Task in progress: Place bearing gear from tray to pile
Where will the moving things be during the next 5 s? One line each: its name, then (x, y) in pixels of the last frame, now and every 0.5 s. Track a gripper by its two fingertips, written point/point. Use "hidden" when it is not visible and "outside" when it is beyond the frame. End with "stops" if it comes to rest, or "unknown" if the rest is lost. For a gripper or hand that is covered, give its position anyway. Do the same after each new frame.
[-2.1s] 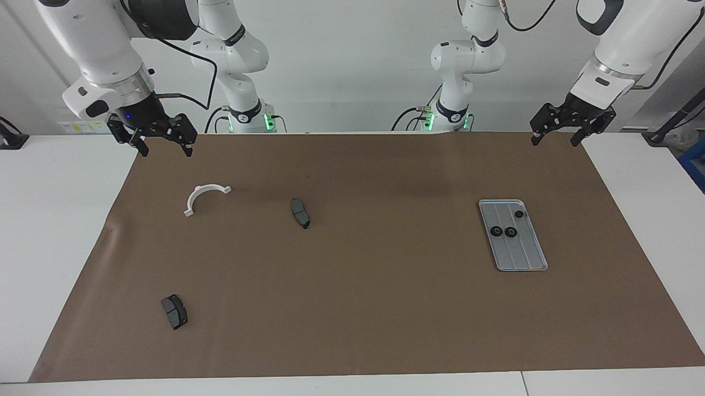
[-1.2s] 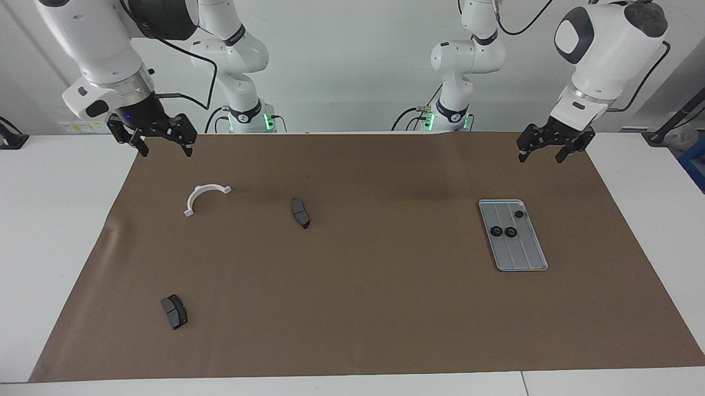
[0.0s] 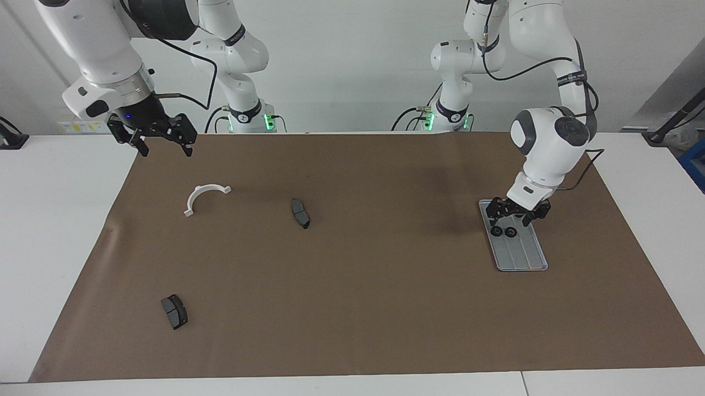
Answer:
black bearing gear: (496, 231) (496, 231) (496, 231) (496, 231) (496, 231) (496, 231) (495, 231) (495, 231) (457, 234) (417, 230) (376, 220)
robot's left gripper: (495, 224)/(526, 224) (487, 227)/(516, 228) (489, 232)/(511, 226) (492, 235)/(504, 224) (492, 236)/(500, 226) (494, 236)/(500, 226) (496, 238)/(500, 227) (496, 236)/(499, 229) (485, 245)/(489, 238) (393, 227)/(402, 223) (360, 217)/(371, 217)

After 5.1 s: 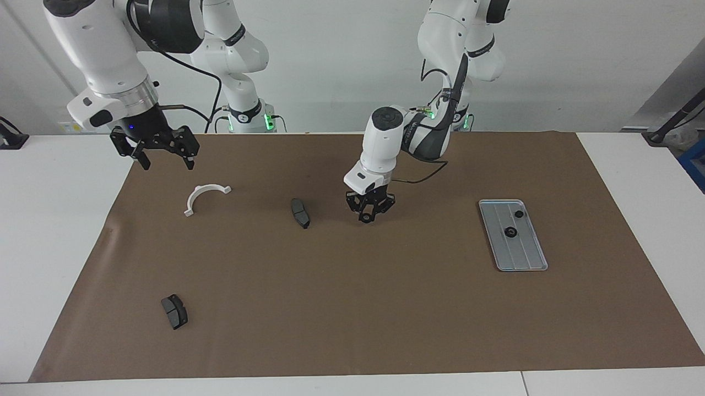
black bearing gear: (366, 218) (357, 230) (357, 230) (357, 230) (357, 230) (357, 230) (357, 230) (357, 230) (357, 230) (335, 229) (268, 234)
black bearing gear: (510, 232) (510, 232) (510, 232) (510, 232) (510, 232) (510, 232) (510, 232) (510, 232) (510, 232) (511, 234) (477, 232)
robot's left gripper: (360, 220)/(371, 220) (345, 225)/(366, 228) (401, 233)/(432, 230) (481, 229)/(510, 224) (501, 223)/(530, 220) (501, 227)/(528, 223) (499, 230)/(521, 227) (502, 232)/(517, 230) (505, 233)/(515, 231) (506, 234)/(516, 232) (492, 235)/(502, 233)
robot's right gripper: (148, 166)/(189, 166) (199, 198)/(238, 197) (285, 224)/(318, 225) (329, 220)/(360, 220) (342, 229)/(371, 228) (343, 233)/(371, 231) (344, 233)/(367, 232) (345, 231)/(367, 230) (353, 231)/(364, 230) (344, 231)/(355, 231) (253, 229)/(266, 228)

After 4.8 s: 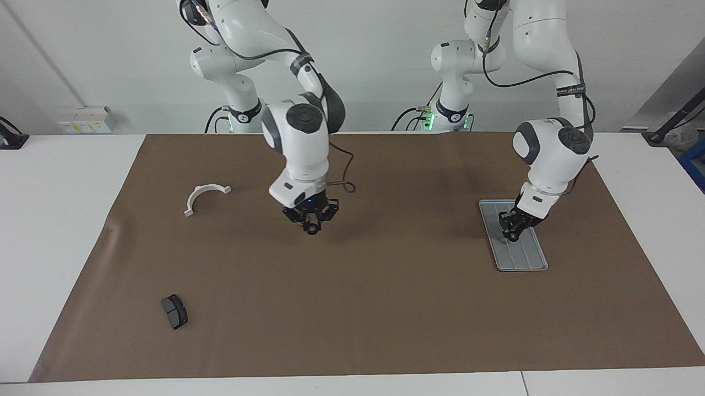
black bearing gear: (312, 229) (220, 240) (189, 254) (194, 257) stops
black bearing gear: (512, 236) (439, 227) (383, 216) (366, 227) (359, 231) stops
robot's left gripper: (508, 236)/(518, 234) (438, 230)/(448, 227) (368, 213)/(378, 211) (355, 231)/(366, 228) (347, 229)/(374, 223) (435, 245)/(458, 230) (490, 240)/(513, 227) (506, 226)/(528, 218) (514, 220)/(534, 215) (508, 215)/(526, 210) (508, 214)/(524, 210)
robot's right gripper: (304, 229)/(316, 228) (209, 238)/(222, 236) (180, 256)/(192, 255) (187, 257)/(199, 256) (177, 256)/(210, 252) (230, 242)/(264, 239) (296, 230)/(329, 226) (340, 233)/(370, 230) (342, 237)/(371, 234) (345, 237)/(368, 234) (352, 237)/(363, 236)

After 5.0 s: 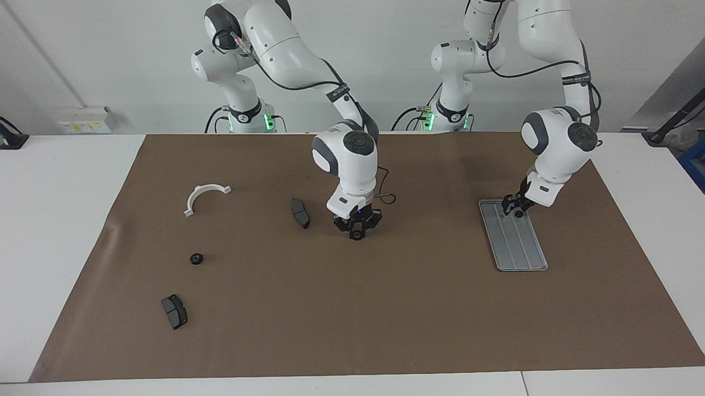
black bearing gear: (357, 234) (347, 235) (274, 236) (235, 237) stops
small black bearing gear: (519, 213) (519, 213) (518, 213) (516, 214) (510, 217) (461, 219) (396, 208) (368, 220) (362, 233) stops
robot's left gripper: (508, 214)/(524, 210) (509, 216)/(525, 211) (512, 216)/(525, 212) (514, 216)/(521, 214) (512, 217)/(518, 216) (466, 223)/(473, 221) (392, 208)/(398, 205) (361, 222)/(368, 220) (347, 229)/(364, 225) (377, 227)/(401, 215) (488, 219)/(512, 205)
robot's right gripper: (351, 237)/(363, 236) (342, 238)/(353, 237) (254, 236)/(267, 235) (226, 240)/(238, 238) (228, 238)/(239, 237) (227, 237)/(247, 235) (210, 239)/(243, 237) (198, 222)/(234, 220) (227, 218)/(262, 215) (271, 220)/(304, 219) (329, 224)/(360, 222)

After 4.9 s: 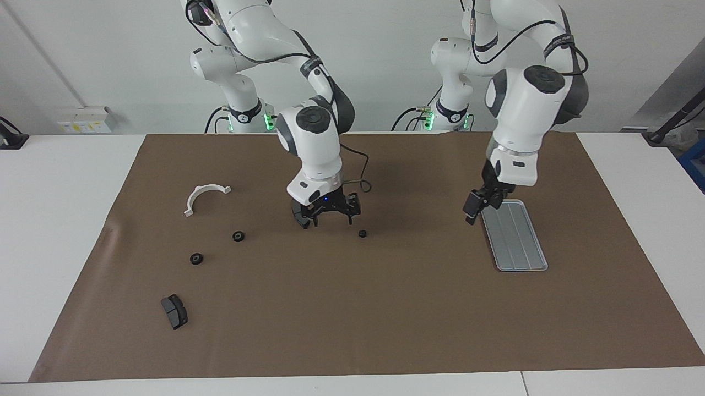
small black bearing gear: (362, 233) (362, 233) (362, 233) (362, 233) (359, 234) (332, 236) (260, 254) (220, 273) stops
robot's left gripper: (471, 222)/(493, 208) (534, 191)/(562, 181) (548, 143)/(582, 135) (534, 147)/(571, 142) (527, 154)/(563, 149) (527, 154)/(563, 149) (529, 154)/(565, 149) (530, 154)/(566, 152) stops
robot's right gripper: (317, 224)/(348, 223) (347, 233)/(376, 232) (349, 235)/(374, 234) (354, 237)/(367, 236) (358, 237)/(365, 236) (325, 236)/(333, 236) (234, 255)/(243, 255) (215, 274)/(223, 274) (218, 278)/(227, 278) (193, 270)/(228, 270) (165, 222)/(202, 223)

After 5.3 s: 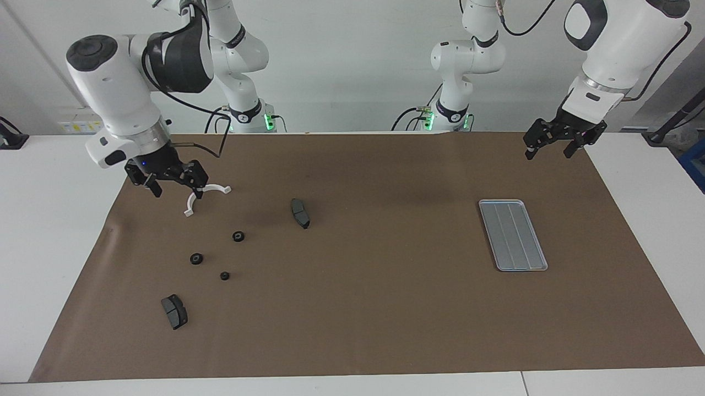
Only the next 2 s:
robot's right gripper: (160, 195)/(199, 196) (157, 151)/(197, 152) (154, 147)/(195, 148) stops

